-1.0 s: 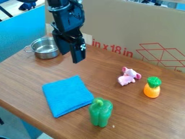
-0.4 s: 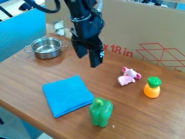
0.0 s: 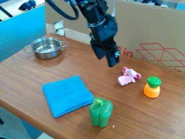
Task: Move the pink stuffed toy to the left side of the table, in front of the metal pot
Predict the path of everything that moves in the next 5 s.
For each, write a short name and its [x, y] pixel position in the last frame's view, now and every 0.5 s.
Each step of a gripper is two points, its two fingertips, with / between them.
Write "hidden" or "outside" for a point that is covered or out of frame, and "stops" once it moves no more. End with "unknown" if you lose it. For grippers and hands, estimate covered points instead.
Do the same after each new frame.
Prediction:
pink stuffed toy: [129, 77] [129, 77] [129, 77] [129, 77] [129, 77] [130, 77] [111, 69] [87, 59] [58, 60] [38, 65] [34, 68]
black robot gripper: [100, 59]/[112, 66] [108, 61]/[119, 67] [111, 67]/[122, 73] [112, 69]/[123, 75] [117, 75]/[127, 82] [121, 80]/[128, 85] [103, 72]/[109, 77] [79, 62]/[85, 66] [49, 64]/[55, 67] [31, 70]/[37, 72] [24, 65]/[40, 66]

